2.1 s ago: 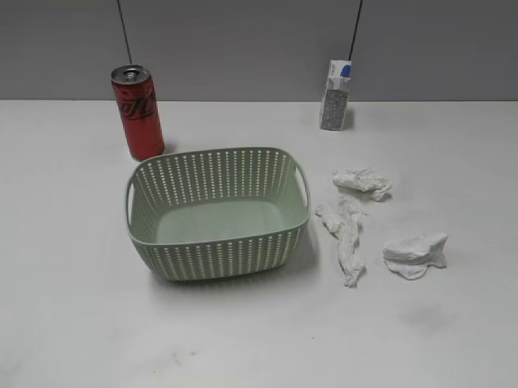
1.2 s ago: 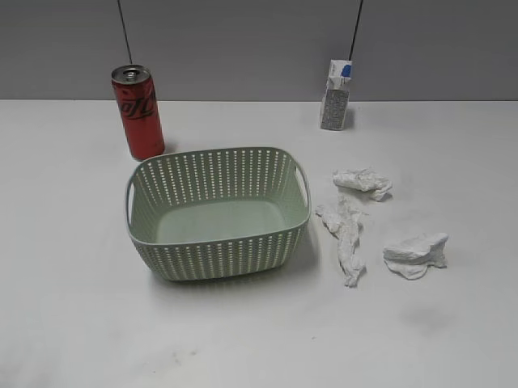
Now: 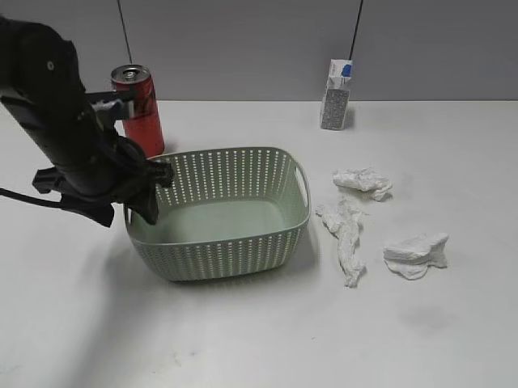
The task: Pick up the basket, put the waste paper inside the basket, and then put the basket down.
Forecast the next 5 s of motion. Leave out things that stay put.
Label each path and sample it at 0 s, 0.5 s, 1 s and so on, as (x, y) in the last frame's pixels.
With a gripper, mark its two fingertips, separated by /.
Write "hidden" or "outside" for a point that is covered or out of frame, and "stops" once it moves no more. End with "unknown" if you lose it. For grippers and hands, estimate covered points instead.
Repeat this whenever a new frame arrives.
green perforated plastic basket: (218, 213) (214, 214) (202, 194) (184, 208) (183, 222) stops
folded white tissue: (415, 255) (415, 255) (415, 255) (415, 255) (417, 256) (420, 258) (408, 193) (315, 150) (200, 188) (194, 255) (194, 255)
robot's left gripper: (115, 219)/(153, 218) (136, 230)/(146, 230) (122, 196)/(122, 196) (97, 226)/(97, 226) (103, 225)/(103, 225) stops
robot's right gripper: outside outside outside outside (411, 232)/(446, 224) (404, 261)/(436, 252) (428, 237)/(428, 237) (296, 98)/(296, 98) (182, 201)/(218, 169) (323, 100)/(363, 81) (338, 164)/(371, 152)

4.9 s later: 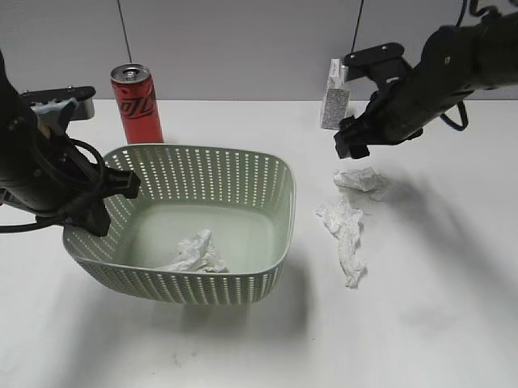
green perforated plastic basket: (183, 223) (183, 223) (183, 223) (183, 223) (183, 223) (183, 222) (184, 220) (185, 219) (187, 215) (193, 207) (218, 191)
folded white tissue: (194, 255) (194, 255) (194, 255) (194, 255) (190, 256) (188, 255) (188, 254) (188, 252) (190, 248) (196, 239) (221, 217)
crumpled white tissue: (363, 183) (371, 188) (361, 89) (226, 167) (230, 208) (233, 230) (233, 229) (234, 227) (234, 223) (233, 216) (249, 197)
long twisted white tissue: (345, 238) (345, 238) (345, 238) (345, 238) (345, 238) (340, 216) (330, 167) (319, 118) (282, 113) (218, 187) (217, 192)
robot's left gripper: (103, 227)/(103, 227) (103, 227)/(103, 227) (103, 226)/(103, 226) (103, 226)/(103, 226) (103, 227)/(103, 227) (104, 225)/(104, 225) (104, 225)/(104, 225) (104, 225)/(104, 225) (108, 222)/(108, 222) (112, 223)/(112, 223) (149, 202)/(149, 202)
robot's right gripper: (341, 154)/(374, 142) (349, 190)/(367, 183) (341, 79)/(341, 79) (198, 145)/(205, 140) (258, 102)/(303, 75) (349, 218)/(386, 206) (328, 245)/(354, 234) (350, 178)/(350, 178) (253, 119)/(256, 117) (212, 166)/(255, 132) (412, 122)/(459, 103)

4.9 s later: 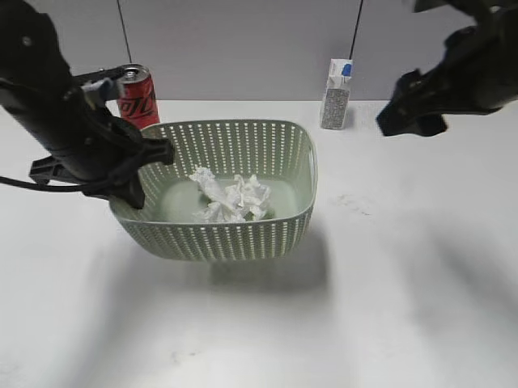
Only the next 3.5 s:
green perforated plastic basket: (216, 190) (229, 197) (235, 200) stops
folded white tissue: (219, 217) (228, 219) stops
crumpled white tissue: (248, 196) (255, 203) stops
long twisted white tissue: (215, 192) (224, 197) (228, 200) stops
robot's left gripper: (140, 202)/(140, 202) (160, 206)/(171, 204) (138, 196)/(184, 191) (67, 117)/(118, 112) outside outside stops
robot's right gripper: (388, 126)/(432, 108) (504, 212)/outside outside outside stops

